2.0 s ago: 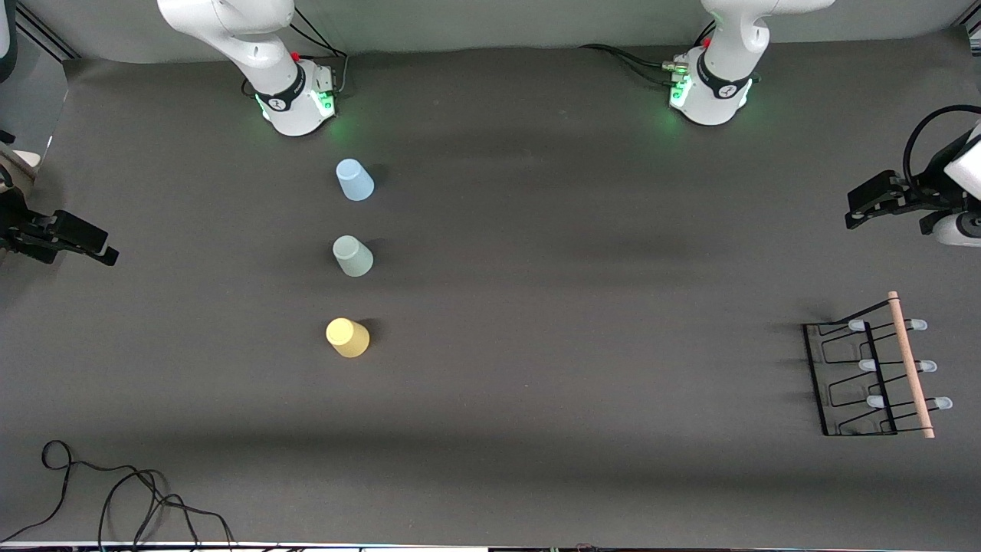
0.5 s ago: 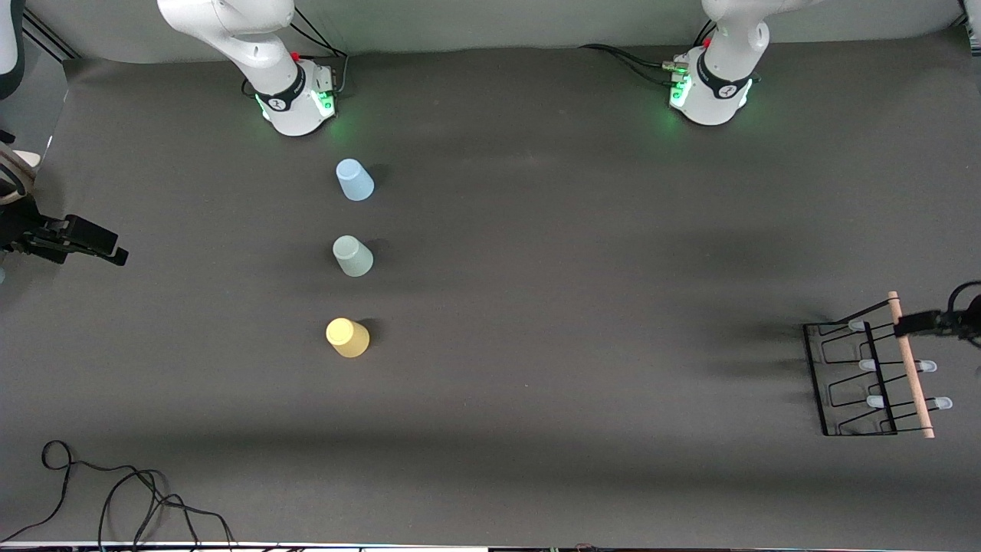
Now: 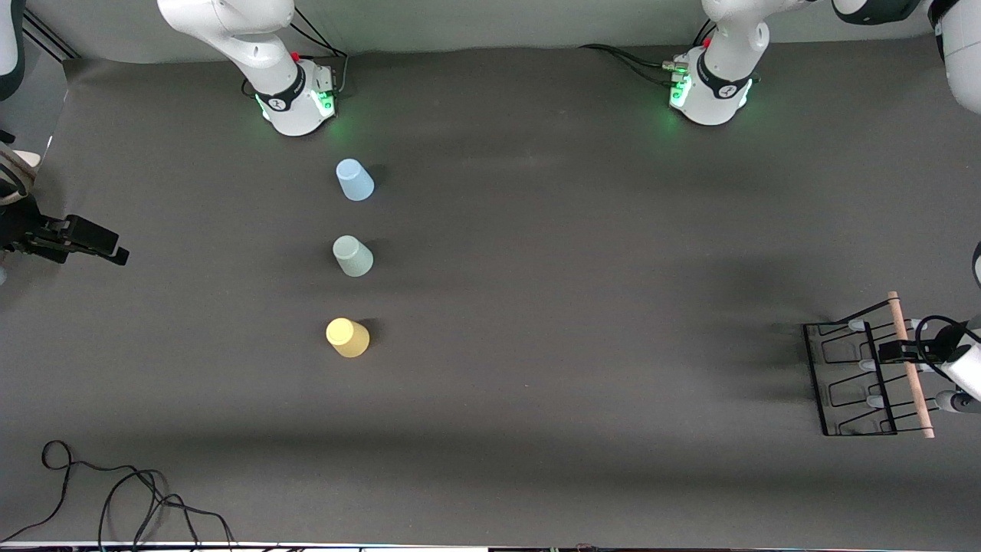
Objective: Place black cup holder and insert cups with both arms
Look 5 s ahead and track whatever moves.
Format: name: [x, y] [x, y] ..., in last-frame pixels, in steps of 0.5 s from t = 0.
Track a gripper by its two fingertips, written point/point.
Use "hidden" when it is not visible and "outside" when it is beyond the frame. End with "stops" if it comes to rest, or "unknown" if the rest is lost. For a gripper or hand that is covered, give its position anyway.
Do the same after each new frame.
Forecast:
black wire cup holder with wooden handle: [869, 370] [875, 371] [874, 371] [831, 357] [786, 343] [663, 310] [546, 281] [512, 278] stops
robot's left gripper: [884, 355]/[928, 357] [903, 355]/[926, 356] [903, 358]/[912, 358] [896, 342]/[905, 343] [824, 324]/[834, 325] [667, 287]/[676, 287] [540, 245]/[548, 245] [506, 246]/[514, 246] [507, 255]/[514, 254] [505, 255]/[513, 255] [487, 258]/[527, 257]

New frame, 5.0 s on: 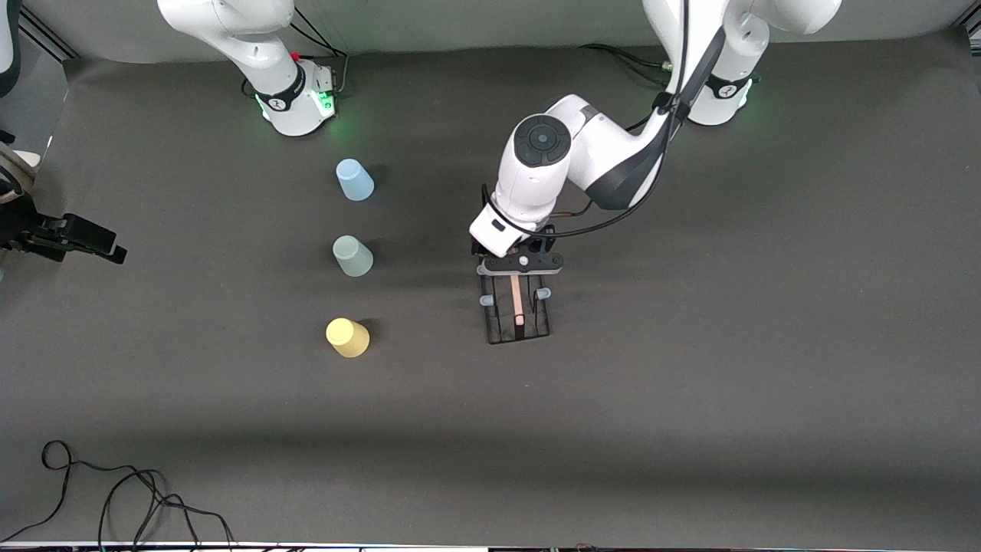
pale green cup: [353, 256] [353, 256] [353, 256] [353, 256] [353, 256] [353, 256] [355, 256] [357, 257] [356, 257] [374, 249] [419, 241]
robot's left gripper: [488, 257]/[524, 256] [539, 262]/[591, 257] [654, 263]/[711, 262] [761, 264]/[819, 269] [806, 258]/[865, 261] [819, 233]/[880, 238] [826, 208]/[890, 213] [849, 222]/[915, 225] [864, 226]/[932, 228] [871, 218]/[942, 220] [856, 217]/[924, 220]
robot's right gripper: [66, 256]/[122, 258] [75, 252]/[130, 254] [148, 245]/[201, 249] [236, 256]/[283, 260] [287, 254]/[328, 258] [323, 255]/[360, 260] [335, 256]/[371, 261] [337, 255]/[371, 260] [342, 260]/[368, 263] [350, 247]/[379, 254] [406, 234]/[434, 245]

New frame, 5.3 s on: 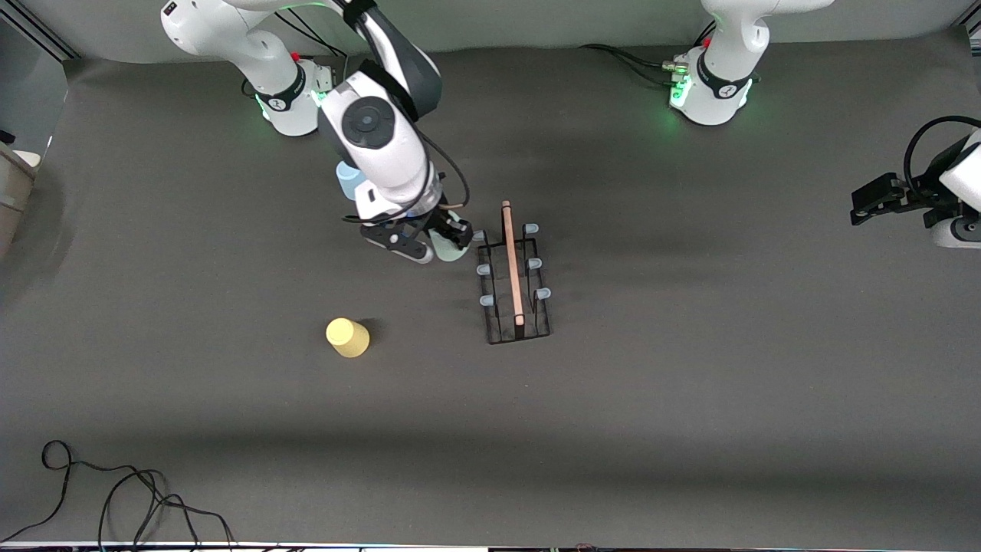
pale green cup: [448, 239] [466, 239] [475, 242] stops
robot's left gripper: [856, 219]/[924, 221] [864, 218]/[934, 220] [863, 229]/[932, 232] [846, 236]/[912, 240] [838, 239]/[905, 245] [845, 241]/[912, 246] [849, 244]/[916, 248] [853, 251]/[922, 254] [856, 253]/[924, 256] stops
robot's right gripper: [433, 234]/[461, 245] [452, 231]/[479, 243] [460, 238]/[487, 250] [458, 237]/[495, 253] [439, 253]/[478, 270] [347, 290]/[391, 302] [311, 322]/[352, 331] [307, 338]/[348, 345] [323, 340]/[362, 347] [334, 337]/[363, 342] [334, 333]/[363, 337]

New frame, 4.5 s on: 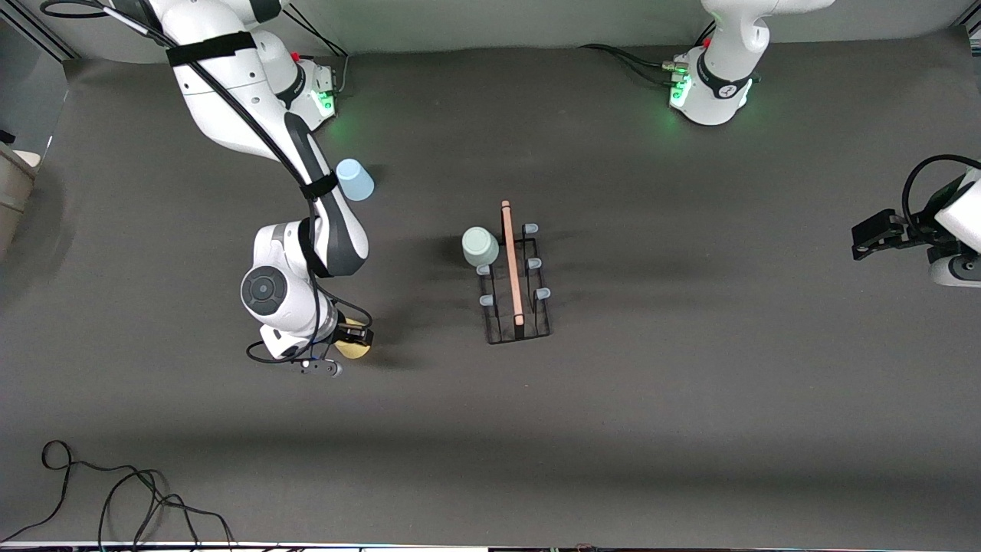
yellow cup: [351, 339] [350, 331] [386, 321] [443, 308] [474, 304] [484, 307] stops
robot's right gripper: [333, 337]/[364, 342] [334, 334]/[363, 338] [363, 317]/[393, 325] [426, 303]/[456, 315] [459, 299]/[488, 311] [469, 301]/[497, 312] [465, 300]/[501, 315] [441, 308]/[479, 324] [329, 277]/[374, 293] [187, 248]/[238, 257] [147, 243]/[199, 250]

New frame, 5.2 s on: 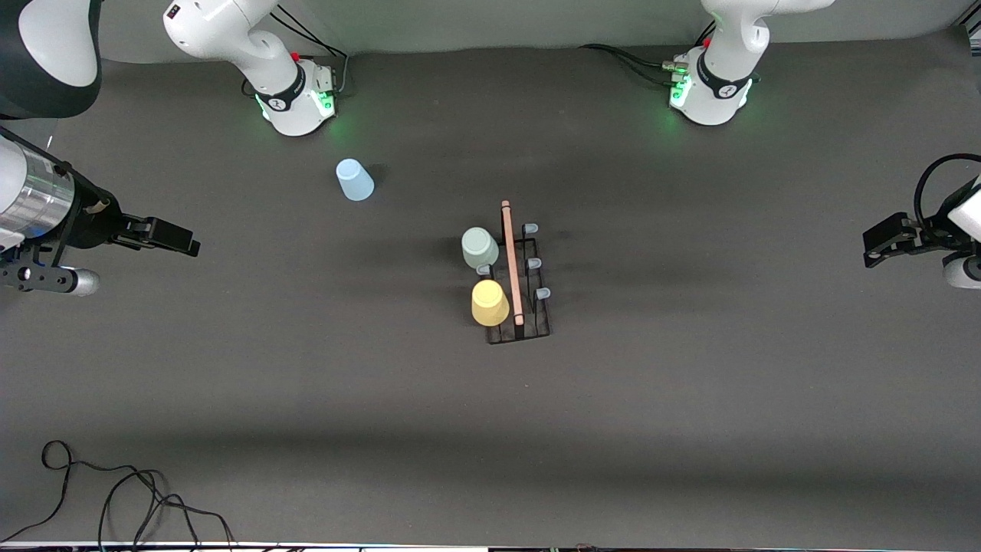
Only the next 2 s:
robot's right gripper: [143, 243]/[195, 250] [135, 245]/[186, 252] [119, 237]/[171, 242] [113, 233]/[164, 235] [106, 232]/[157, 235]

